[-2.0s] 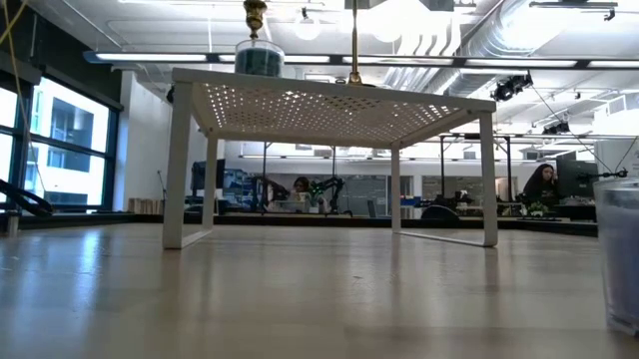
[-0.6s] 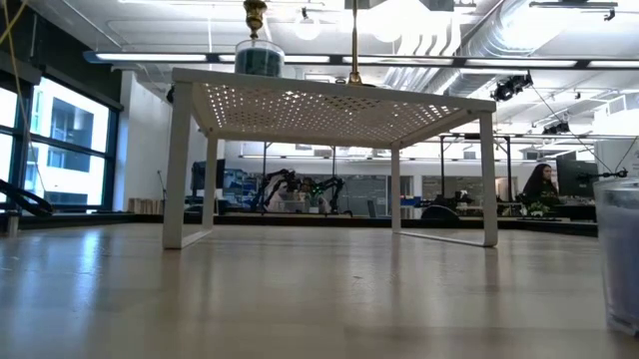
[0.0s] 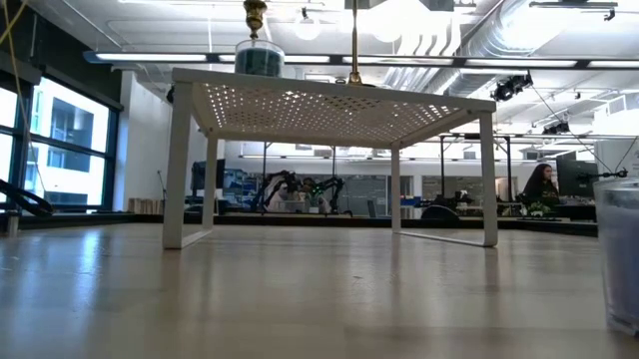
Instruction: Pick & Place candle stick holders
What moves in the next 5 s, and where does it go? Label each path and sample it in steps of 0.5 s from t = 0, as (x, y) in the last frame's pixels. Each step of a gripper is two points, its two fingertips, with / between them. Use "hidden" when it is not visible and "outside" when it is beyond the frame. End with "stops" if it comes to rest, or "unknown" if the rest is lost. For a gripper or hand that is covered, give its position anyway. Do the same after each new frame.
brass candlestick holder: hidden hidden hidden hidden hidden hidden (186, 109) (405, 64) (464, 38) (510, 20) (501, 32)
robot's right gripper: outside outside outside outside outside outside outside outside outside outside/(410, 7) outside

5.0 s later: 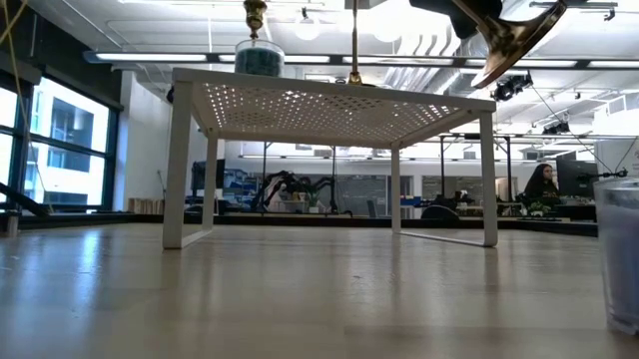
brass candlestick holder: (501, 32) (500, 34) (492, 41) (496, 44) (499, 45) (494, 35) (487, 22) (481, 9) hidden hidden hidden

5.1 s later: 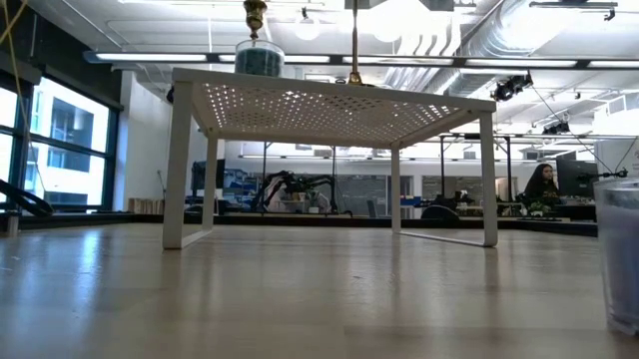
brass candlestick holder: hidden (396, 20) (397, 29) (398, 45) (390, 61) (387, 71) (387, 74) (389, 70) (389, 70) (388, 72) (381, 68)
robot's right gripper: outside outside (386, 20)/(386, 21) (394, 44)/(394, 44) (383, 61)/(383, 62) (380, 75)/(380, 75) (382, 80)/(382, 81) (383, 72)/(383, 73) stops

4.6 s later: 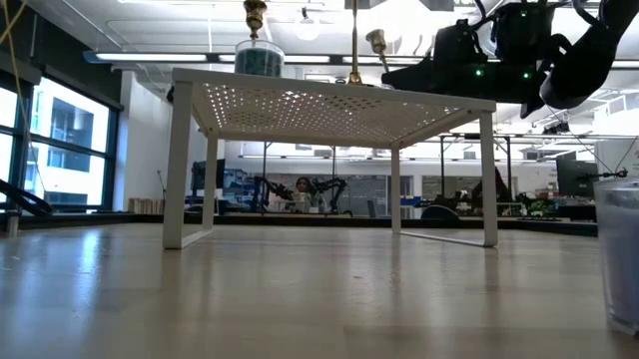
brass candlestick holder: (387, 73) (380, 67) (372, 61) (364, 72) (361, 76) (360, 74) (358, 73) (366, 71) (370, 68) stops
robot's right gripper: (382, 77)/(382, 78) (381, 71)/(381, 72) (366, 64)/(366, 64) (358, 82)/(358, 82) (358, 87)/(358, 88) (354, 91)/(354, 91) (355, 91)/(355, 92) (354, 97)/(354, 99) (352, 88)/(353, 91) (352, 84)/(353, 92) (352, 74)/(354, 89)

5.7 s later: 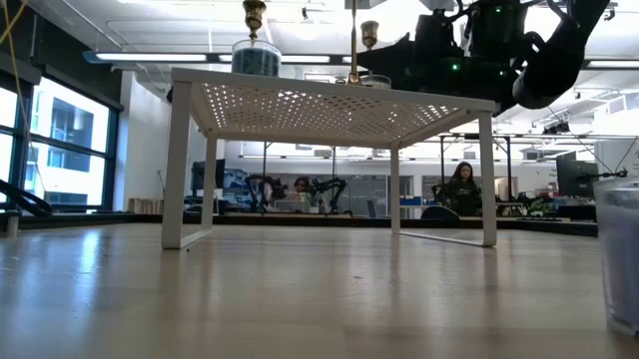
robot's right gripper: (354, 58)/(354, 74) (360, 46)/(359, 61) (362, 60)/(363, 72) (363, 59)/(365, 72) (373, 63)/(374, 76) (396, 45)/(395, 60) outside outside outside outside outside

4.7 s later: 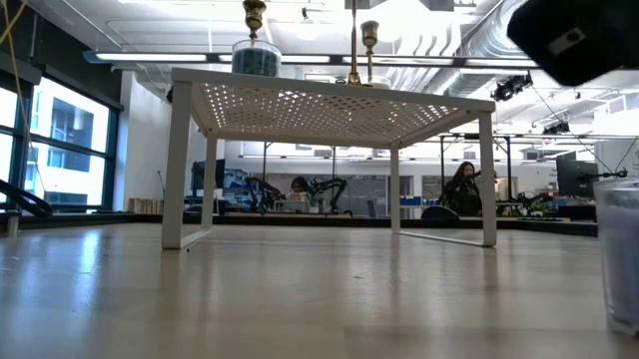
robot's right gripper: outside outside outside outside outside outside/(615, 98) outside/(610, 120) outside/(614, 84) outside/(581, 134) outside/(559, 176) outside/(575, 201)

